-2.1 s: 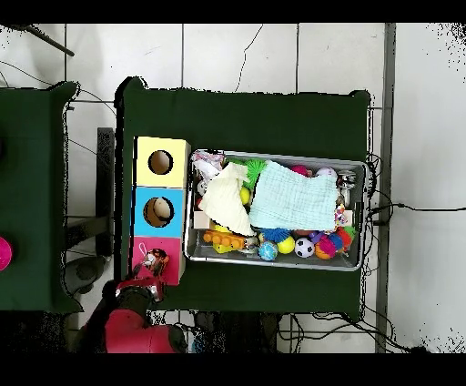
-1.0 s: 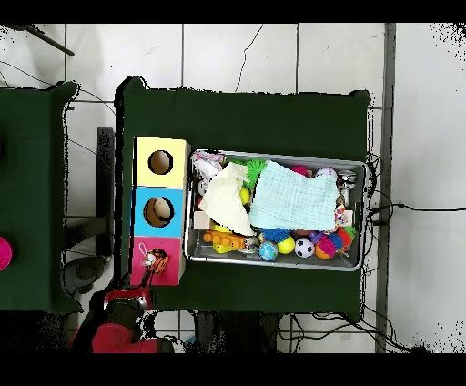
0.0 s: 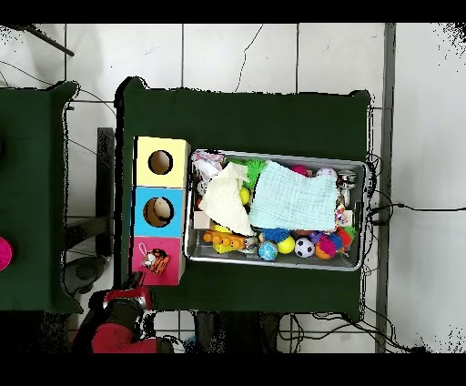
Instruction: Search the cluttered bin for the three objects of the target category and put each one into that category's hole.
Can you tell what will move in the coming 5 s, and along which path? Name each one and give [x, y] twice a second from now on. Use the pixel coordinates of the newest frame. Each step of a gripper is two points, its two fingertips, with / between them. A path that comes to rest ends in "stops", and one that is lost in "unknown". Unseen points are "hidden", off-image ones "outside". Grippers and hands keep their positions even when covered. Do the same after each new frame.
gripper: [141, 271]/[141, 271] [144, 270]/[144, 270] [151, 278]/[151, 278] [154, 284]/[154, 284] [154, 288]/[154, 288] [154, 288]/[154, 288] [152, 288]/[152, 288] [148, 291]/[148, 291] [151, 295]/[151, 295] stops

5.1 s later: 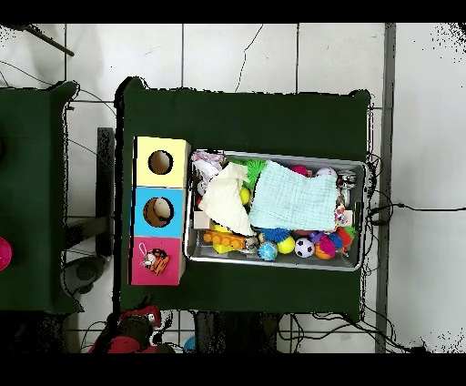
gripper: [152, 294]/[152, 294] [146, 291]/[146, 291] [140, 289]/[140, 289] [141, 289]/[141, 289] [148, 293]/[148, 293] [154, 296]/[154, 296] [154, 297]/[154, 297] [146, 293]/[146, 293] [142, 291]/[142, 291] [145, 288]/[145, 288] [144, 283]/[144, 283]

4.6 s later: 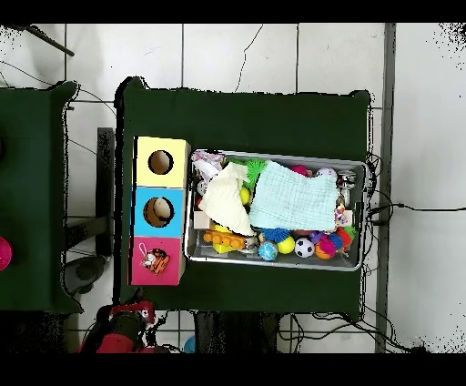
gripper: [145, 287]/[145, 287] [144, 282]/[144, 282] [144, 280]/[144, 280] [145, 279]/[145, 279] [146, 277]/[146, 277] [148, 272]/[148, 272] [146, 271]/[146, 271] [148, 271]/[148, 271] [152, 268]/[152, 268] [152, 267]/[152, 267] [152, 271]/[152, 271]

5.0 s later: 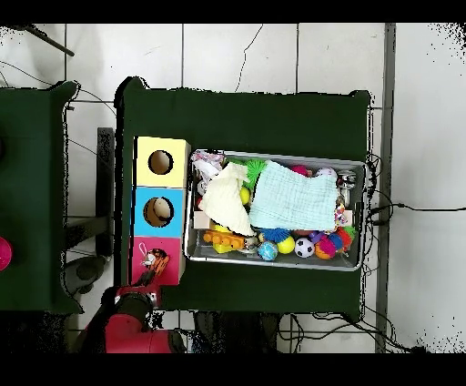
gripper: [152, 271]/[152, 271] [155, 275]/[155, 275] [154, 274]/[154, 274] [149, 274]/[149, 274] [146, 274]/[146, 274] [151, 270]/[151, 270] [153, 269]/[153, 269] [153, 266]/[153, 266] [152, 261]/[152, 261] [158, 255]/[158, 255] [153, 253]/[153, 253]

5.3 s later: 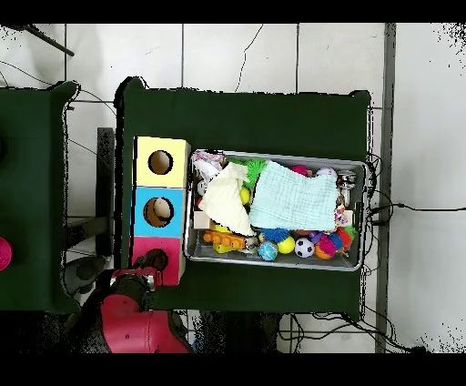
gripper: [148, 255]/[148, 255] [157, 245]/[157, 245] [189, 233]/[189, 233] [196, 233]/[196, 233] [186, 232]/[198, 230] [184, 221]/[199, 218] [187, 213]/[203, 210] [189, 197]/[205, 194] [199, 183]/[215, 181] [217, 171]/[233, 168] [212, 176]/[227, 172]

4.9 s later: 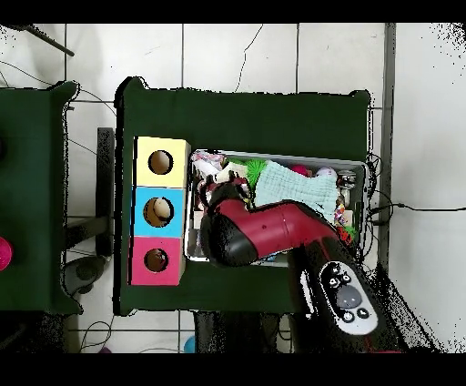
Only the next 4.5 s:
gripper: [217, 173]/[232, 170] [199, 181]/[213, 175] [211, 179]/[225, 174] [228, 170]/[243, 166] [206, 180]/[220, 175] [203, 188]/[216, 182] [217, 197]/[230, 192] [222, 205]/[235, 199] [222, 215]/[234, 209] [225, 214]/[237, 209]

